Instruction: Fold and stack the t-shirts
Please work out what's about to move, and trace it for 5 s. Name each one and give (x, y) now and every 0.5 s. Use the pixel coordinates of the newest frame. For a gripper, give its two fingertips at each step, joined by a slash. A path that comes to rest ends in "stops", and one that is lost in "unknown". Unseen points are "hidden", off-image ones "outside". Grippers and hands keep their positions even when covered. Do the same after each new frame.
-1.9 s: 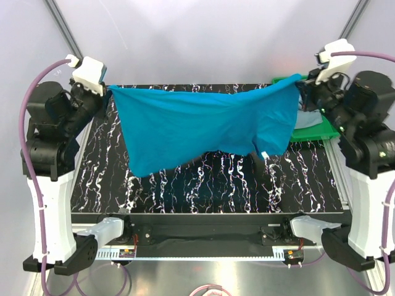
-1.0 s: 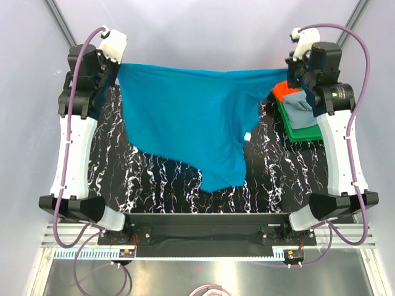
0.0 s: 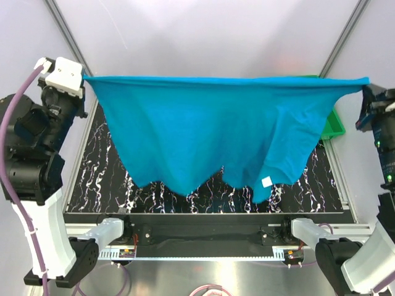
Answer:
teal t-shirt: (218, 128) (207, 143) (206, 135) (206, 133) (206, 135) (206, 137) (206, 139) (206, 141) (206, 141) (205, 130) (203, 111)
robot's left gripper: (82, 76)/(82, 76) (127, 98)/(127, 98) (137, 99)/(137, 99) (137, 97)/(137, 97) (135, 96)/(135, 96) (131, 90)/(131, 90) (140, 101)/(140, 101) (142, 108)/(142, 108) (141, 109)/(141, 109) (139, 92)/(139, 92) (112, 65)/(112, 65)
robot's right gripper: (369, 81)/(369, 81) (304, 79)/(304, 79) (275, 87)/(275, 87) (272, 87)/(272, 87) (266, 77)/(266, 77) (261, 93)/(261, 93) (262, 98)/(262, 98) (262, 106)/(262, 106) (264, 110)/(264, 110) (271, 74)/(271, 74) (296, 66)/(296, 66)

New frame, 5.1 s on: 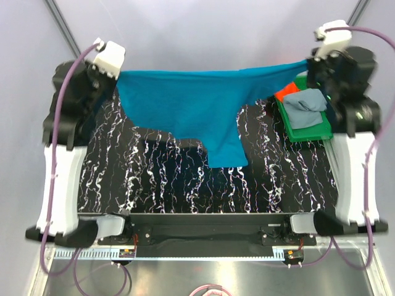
teal t-shirt: (202, 105) (223, 124) (214, 138) (206, 145) (206, 141) (206, 145) (207, 150) stops
robot's left gripper: (109, 73)/(109, 73) (93, 86)/(93, 86) (126, 91)/(126, 91) (138, 102)/(138, 102) (138, 103)/(138, 103) (136, 111)/(136, 111) (136, 120)/(136, 120) (140, 131)/(141, 132) (137, 118)/(149, 126) (159, 116)/(171, 119) (170, 125)/(180, 127)
robot's right gripper: (310, 64)/(310, 64) (369, 77)/(369, 77) (316, 65)/(316, 65) (274, 97)/(274, 97) (271, 96)/(271, 96) (268, 104)/(268, 104) (264, 120)/(264, 120) (262, 125)/(262, 125) (256, 121)/(267, 116) (243, 122)/(253, 117) (246, 119)/(256, 113)

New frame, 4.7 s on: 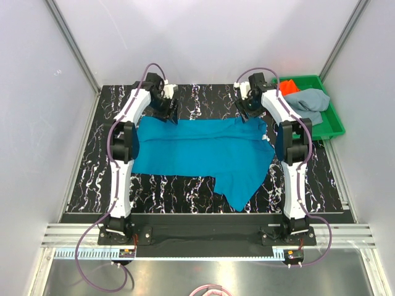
robot's left gripper: (166, 122)/(177, 123) (172, 133)/(182, 135) (174, 134)/(184, 136) (175, 134)/(184, 135) (176, 132)/(186, 134) (178, 133)/(188, 135) stops
robot's right gripper: (244, 122)/(254, 117) (250, 117)/(260, 111) (257, 115)/(257, 115) (261, 103)/(261, 103) (243, 125)/(253, 121) (231, 128)/(239, 125) (227, 131)/(235, 127) (232, 131)/(232, 131) (230, 133)/(230, 132) (224, 145)/(228, 143) (241, 124)/(245, 122)

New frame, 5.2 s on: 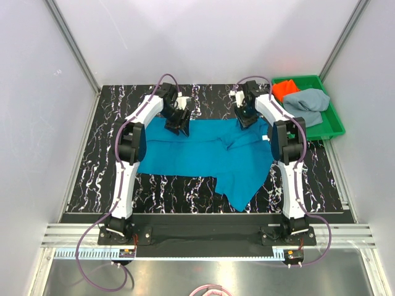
teal t-shirt: (208, 152) (208, 154) (208, 155) (208, 155) (208, 155) (208, 153) (208, 145) (207, 136) stops
robot's left gripper: (179, 134)/(189, 136) (179, 134)/(189, 136) (179, 134)/(189, 136) (179, 134)/(189, 134) (180, 134)/(190, 134) (177, 135)/(187, 135) (171, 126)/(183, 128) (168, 119)/(183, 122) (152, 105)/(171, 109) (136, 119)/(156, 122) (134, 119)/(153, 123)
robot's right gripper: (242, 129)/(246, 128) (248, 133)/(251, 131) (247, 134)/(251, 132) (252, 149)/(255, 147) (257, 149)/(261, 147) (244, 138)/(248, 137) (244, 123)/(249, 122) (241, 117)/(249, 115) (250, 113)/(263, 106) (251, 181)/(253, 170) (248, 189)/(247, 177)

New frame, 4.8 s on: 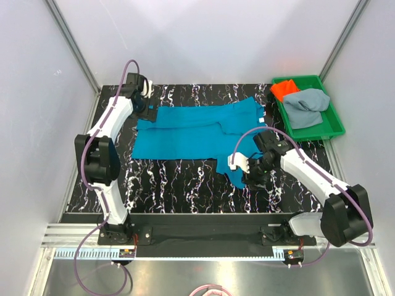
robot's left gripper: (133, 118)/(153, 121) (135, 121)/(154, 124) (135, 118)/(154, 121) (136, 119)/(155, 122) (136, 119)/(155, 122) (134, 122)/(153, 125) (131, 122)/(150, 125) (129, 124)/(148, 126) (127, 127)/(147, 130) (126, 143)/(141, 140) (128, 156)/(139, 151)
robot's right gripper: (250, 189)/(249, 176) (243, 188)/(241, 178) (244, 188)/(241, 179) (243, 192)/(240, 182) (239, 190)/(239, 188) (240, 176)/(240, 175) (243, 188)/(242, 178) (243, 193)/(242, 184) (242, 184)/(242, 184) (239, 168)/(239, 168) (239, 162)/(239, 162)

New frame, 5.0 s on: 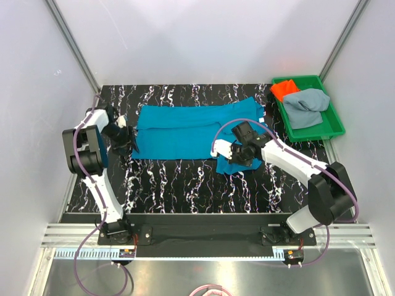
teal t-shirt: (206, 134) (206, 134) (205, 131) (207, 127) (206, 124) (205, 122) stops
robot's left gripper: (128, 156)/(139, 152) (137, 157)/(137, 157) (136, 148)/(136, 148) (138, 131)/(138, 131) (139, 123)/(139, 123) (146, 128)/(146, 128) (146, 123)/(146, 123) (141, 115)/(155, 114) (147, 123)/(161, 121) (164, 126)/(177, 125) (163, 122)/(176, 121)
robot's right gripper: (239, 162)/(239, 162) (243, 155)/(243, 155) (256, 142)/(256, 142) (258, 126)/(258, 126) (257, 105)/(257, 105) (250, 103)/(250, 103) (252, 104)/(252, 104) (255, 100)/(255, 100) (252, 103)/(260, 92) (236, 105)/(250, 94) (220, 126)/(232, 126)

